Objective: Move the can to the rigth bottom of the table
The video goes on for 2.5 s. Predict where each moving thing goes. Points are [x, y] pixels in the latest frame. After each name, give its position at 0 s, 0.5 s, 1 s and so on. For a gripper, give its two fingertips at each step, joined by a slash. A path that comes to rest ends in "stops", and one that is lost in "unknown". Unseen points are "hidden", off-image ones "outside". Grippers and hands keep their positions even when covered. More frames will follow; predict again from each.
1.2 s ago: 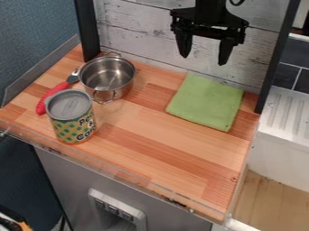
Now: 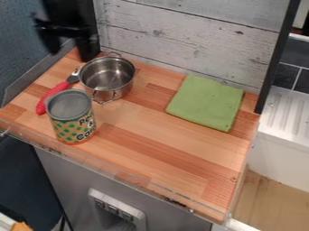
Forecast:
green and orange peas and carrots can: [71, 117] [71, 117] [83, 122] [114, 136] [144, 150] [168, 161]
black robot gripper: [54, 54]/[86, 61] [22, 75]/[51, 82] [15, 94]/[43, 102] [46, 109]/[75, 121] [77, 124]/[106, 139] [102, 136]/[132, 154]

